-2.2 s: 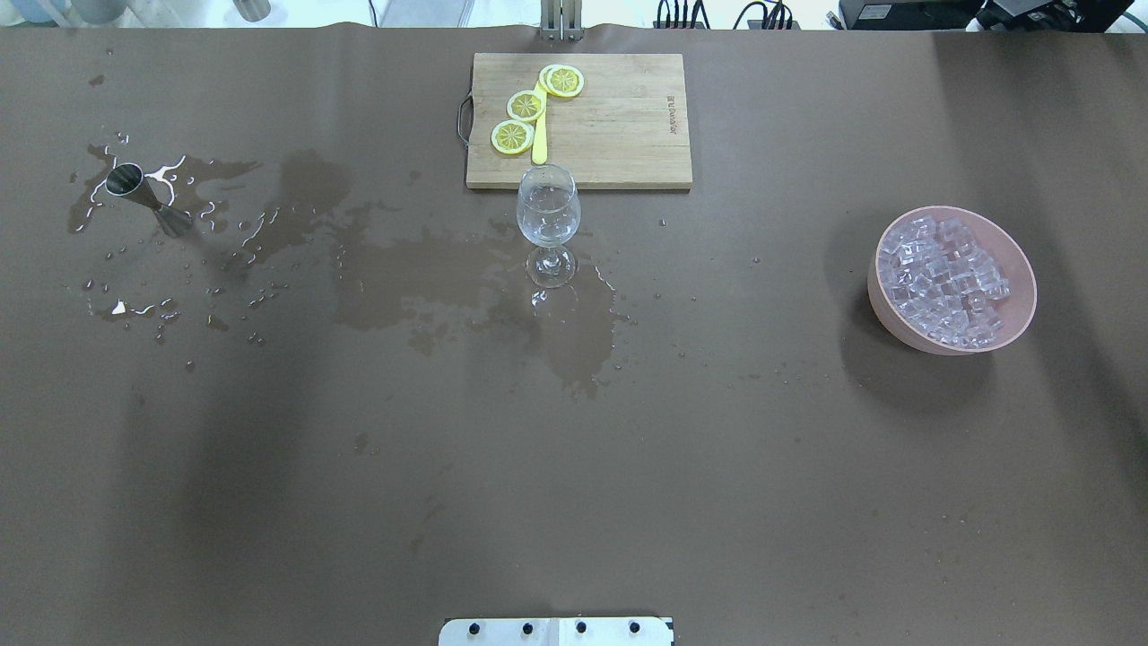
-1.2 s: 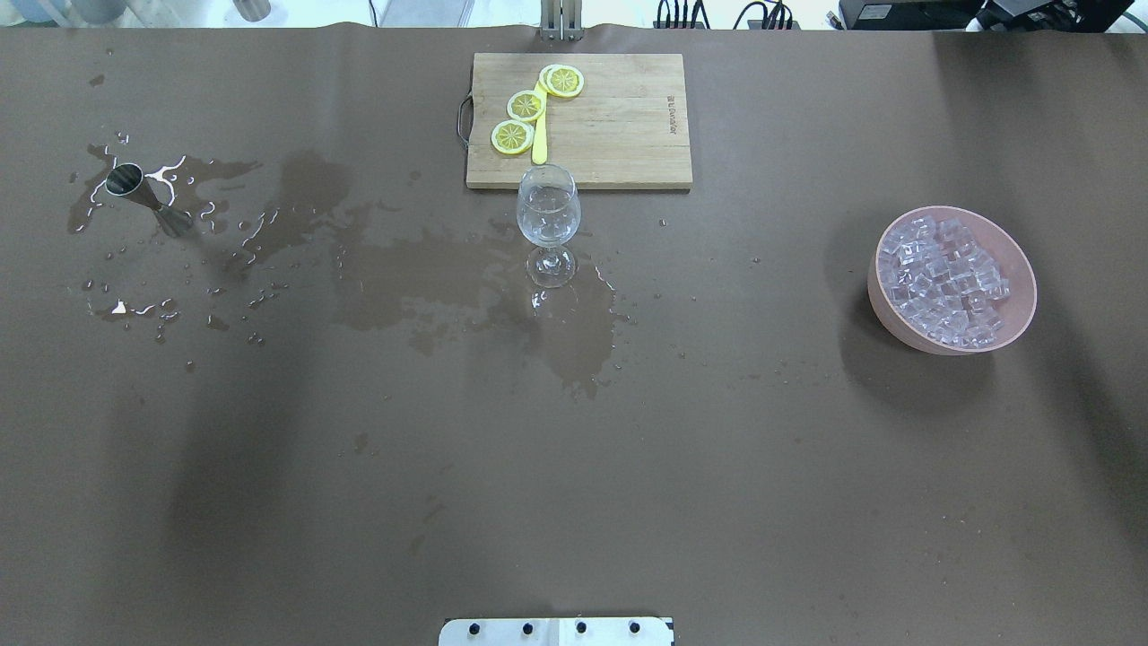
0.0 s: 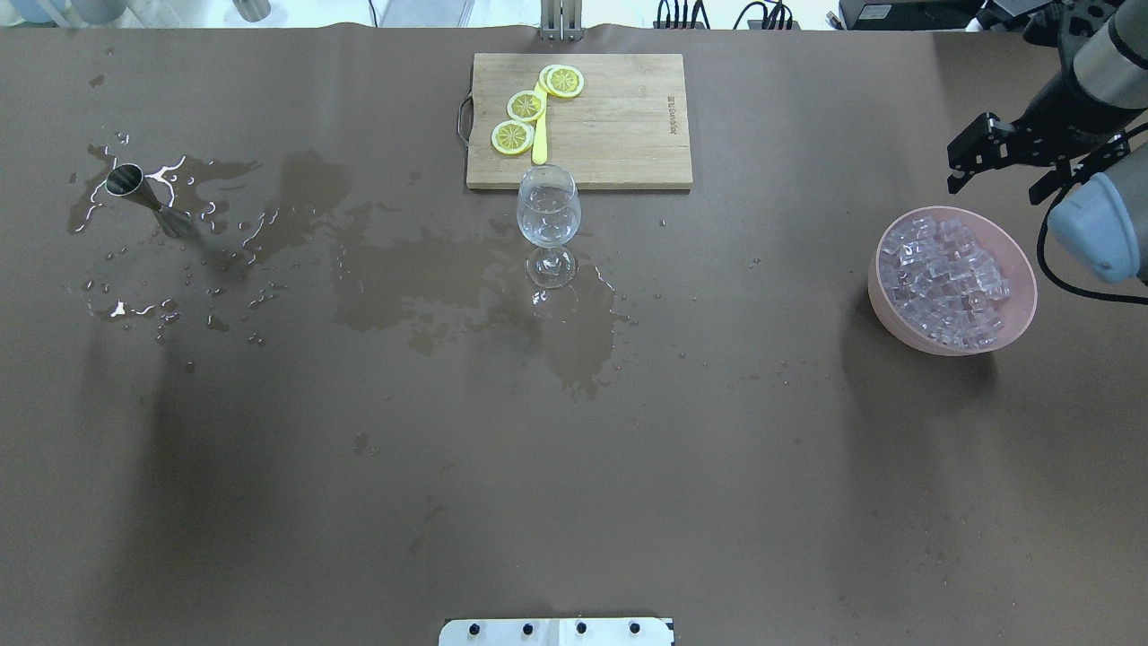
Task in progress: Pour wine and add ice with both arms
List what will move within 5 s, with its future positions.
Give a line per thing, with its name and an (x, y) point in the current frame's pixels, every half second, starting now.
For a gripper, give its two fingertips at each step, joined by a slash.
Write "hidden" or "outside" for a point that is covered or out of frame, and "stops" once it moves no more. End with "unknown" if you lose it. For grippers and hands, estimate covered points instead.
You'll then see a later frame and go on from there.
robot's left gripper: outside outside/(14, 197) (22, 189)/(86, 195) (91, 213)/(152, 218) (96, 213)/(158, 219) (102, 212)/(162, 217) (110, 205)/(169, 210) (114, 206)/(173, 212) (124, 212)/(183, 217) (133, 214)/(190, 218) (132, 221)/(189, 226)
robot's right gripper: (954, 186)/(1031, 195) (944, 229)/(1019, 235) (926, 251)/(999, 253) (921, 265)/(985, 266) (911, 274)/(973, 273) (905, 279)/(966, 278) (901, 281)/(962, 280) (907, 284)/(962, 283) (918, 286)/(958, 285) (919, 286)/(951, 286) (917, 287)/(948, 287)

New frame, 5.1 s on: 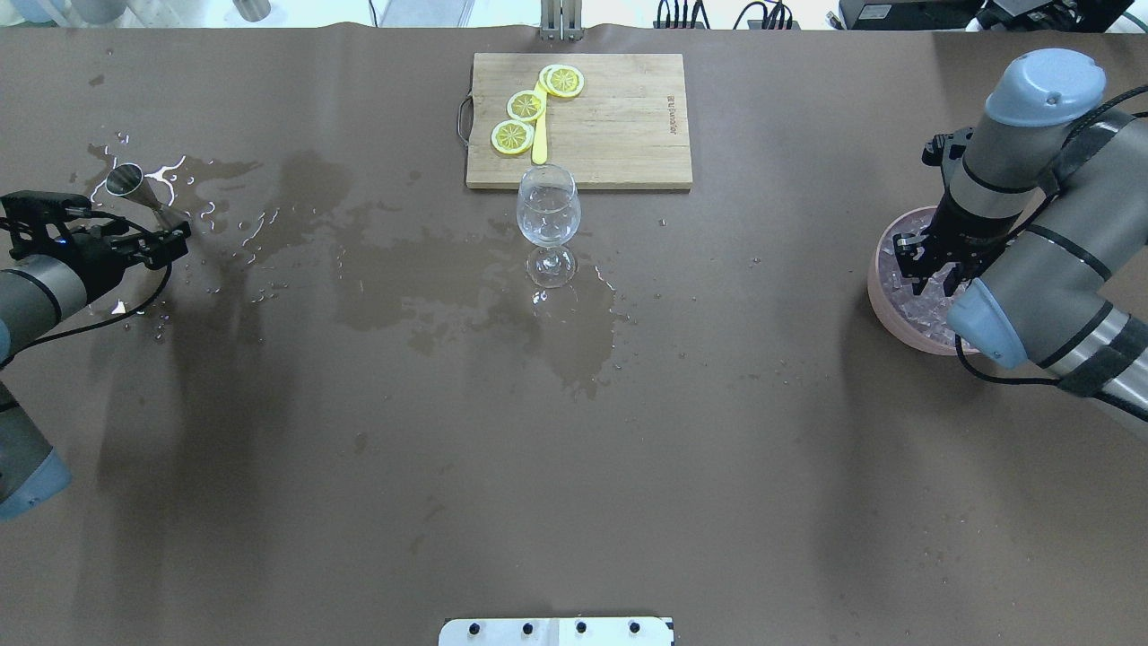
clear ice cube: (933, 291) (933, 291) (933, 291) (931, 288) (936, 275) (952, 251) (962, 231) (955, 215) (953, 201) (957, 190) (957, 177)
robot's left gripper: (132, 222)/(190, 227) (135, 222)/(193, 227) (145, 215)/(204, 224) (146, 213)/(205, 224) (143, 213)/(202, 224) (138, 207)/(194, 216) (136, 201)/(186, 209) (149, 195)/(189, 201) (160, 190)/(191, 195) (159, 190)/(185, 193) (160, 186)/(176, 189)
robot's right gripper: (918, 287)/(947, 288) (923, 289)/(946, 290) (921, 288)/(944, 288) (919, 283)/(937, 284) (926, 272)/(944, 274) (941, 243)/(960, 245) (955, 224)/(974, 227) (945, 206)/(964, 209) (942, 192)/(962, 195) (948, 181)/(968, 184) (948, 169)/(968, 172)

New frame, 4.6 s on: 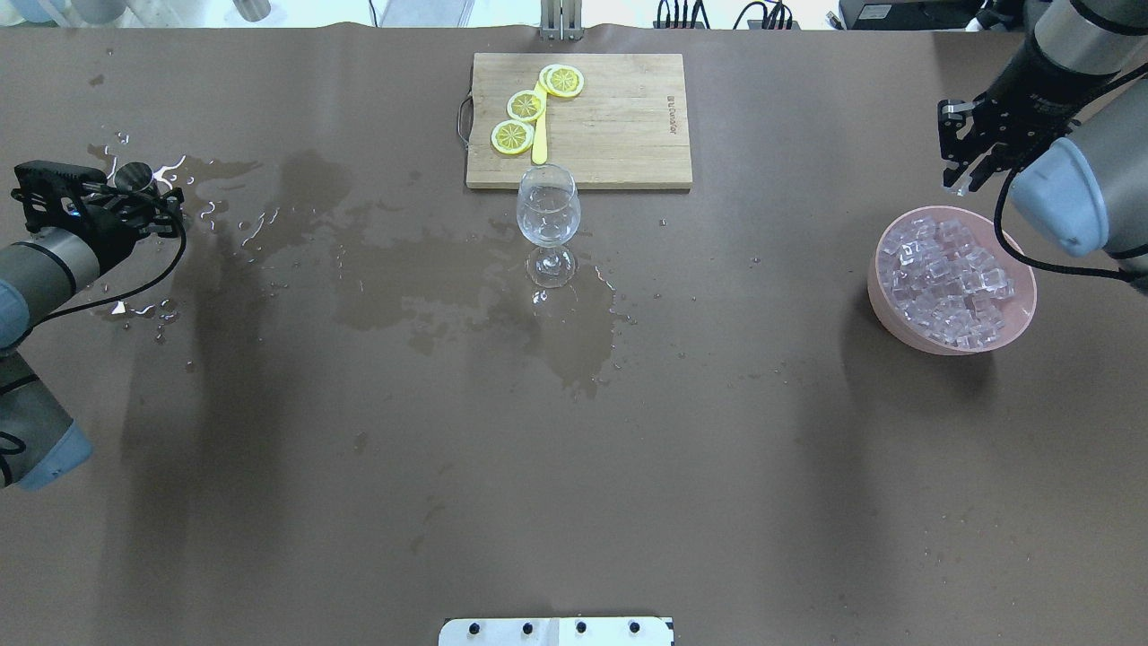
steel jigger: (154, 197) (150, 187) (148, 178) (180, 131) (248, 84) (342, 56) (408, 75) (438, 78) (460, 95) (472, 108) (479, 118)
clear ice cube: (958, 188) (956, 176) (944, 164) (929, 148) (919, 135) (918, 123) (930, 120) (935, 126) (928, 133) stops
robot's left gripper: (159, 189)/(184, 193) (160, 186)/(175, 188) (157, 179)/(171, 181) (188, 134)/(202, 135) (259, 80)/(273, 82) (357, 53)/(371, 55) (433, 80)/(447, 84) (449, 73)/(463, 81) (473, 90)/(486, 100) (482, 94)/(494, 107) (484, 108)/(495, 122)
robot's right gripper: (949, 180)/(969, 183) (947, 168)/(967, 170) (935, 156)/(955, 158) (918, 137)/(938, 140) (904, 124)/(924, 127) (908, 115)/(928, 116) (922, 111)/(942, 112) (925, 118)/(945, 119) (918, 127)/(938, 127) stops

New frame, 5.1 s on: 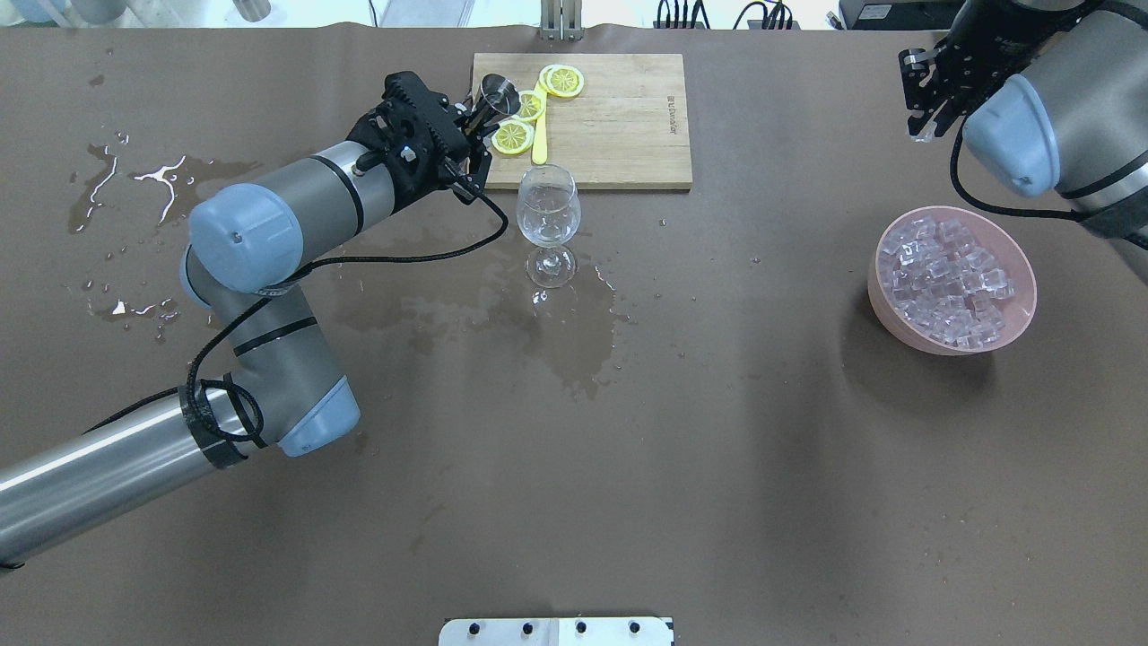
steel jigger: (481, 120) (484, 127) (489, 132) (494, 137) (495, 142) (494, 143) (497, 140) (494, 135) (488, 130) (486, 128) (498, 140)
clear ice cube: (924, 136) (922, 138) (909, 139) (895, 141) (876, 134) (848, 109) (810, 77) (767, 44) (727, 35) (694, 47) (682, 63)
robot's right gripper: (914, 128)/(934, 128) (912, 130)/(932, 131) (908, 135)/(928, 137) (890, 143)/(911, 145) (867, 127)/(888, 130) (837, 104)/(858, 108) (801, 72)/(822, 76) (756, 35)/(777, 40) (720, 30)/(740, 34) (688, 46)/(709, 49) (667, 56)/(688, 60)

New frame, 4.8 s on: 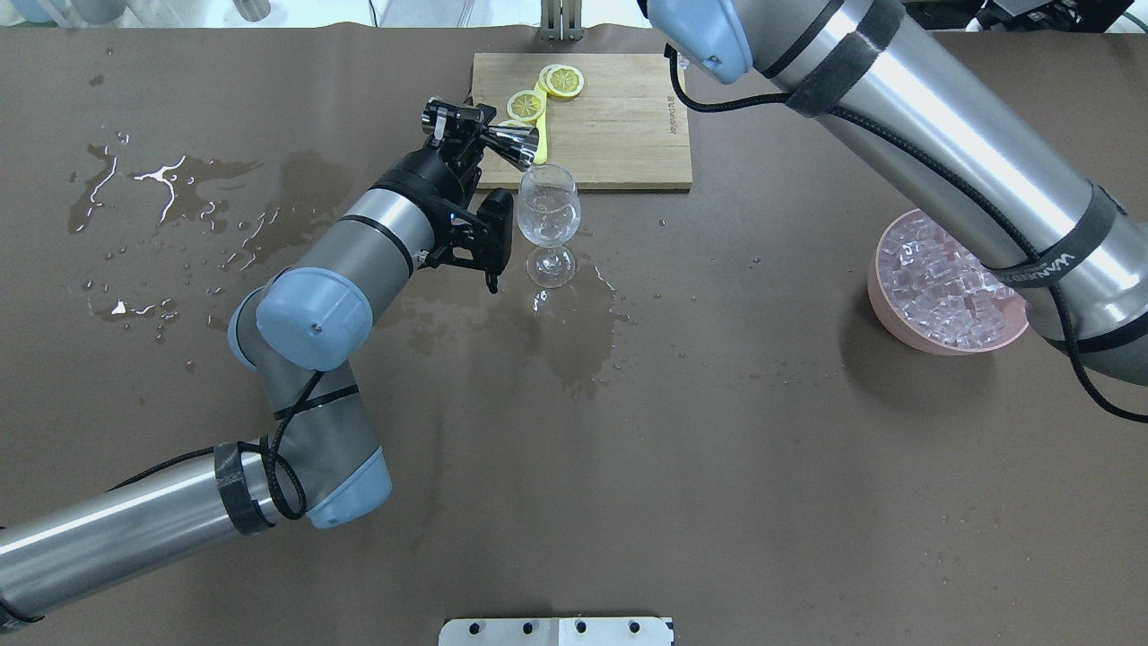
steel jigger: (491, 136) (511, 145) (508, 126) (432, 76) (342, 63) (251, 78) (174, 113) (168, 140) (161, 166) (158, 188) (168, 183)
clear ice cube: (682, 63) hidden hidden hidden hidden hidden hidden hidden hidden (549, 219) (549, 219)
robot's left gripper: (491, 109)/(491, 125) (512, 127)/(512, 142) (507, 102)/(513, 119) (436, 56)/(447, 73) (354, 47)/(367, 60) (247, 76)/(261, 86) (176, 109)/(190, 116) (134, 142)/(148, 149) (144, 166)/(157, 173) (173, 187)/(186, 193) (186, 183)/(198, 190)
robot's right gripper: (672, 53)/(693, 57) (663, 62)/(684, 65) (659, 62)/(680, 66) (616, 84)/(638, 87) (572, 105)/(592, 106) (543, 146)/(563, 145) (531, 159)/(551, 159) (528, 159)/(560, 158) (566, 97)/(633, 100) (798, 80)/(869, 79) (1019, 67)/(1098, 56)

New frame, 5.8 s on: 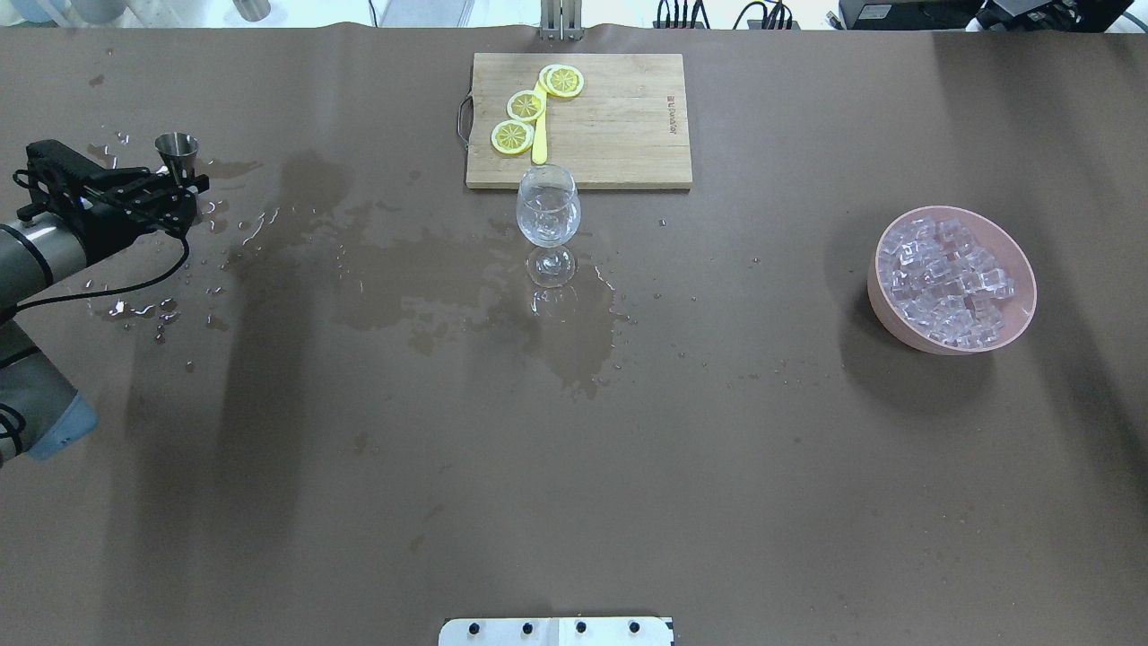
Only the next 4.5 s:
robot's left gripper: (199, 173)/(211, 180) (201, 173)/(213, 180) (198, 173)/(212, 182) (194, 173)/(211, 183) (187, 176)/(210, 189) (185, 173)/(215, 189) (160, 174)/(212, 200) (107, 149)/(162, 172) outside/(36, 123) outside

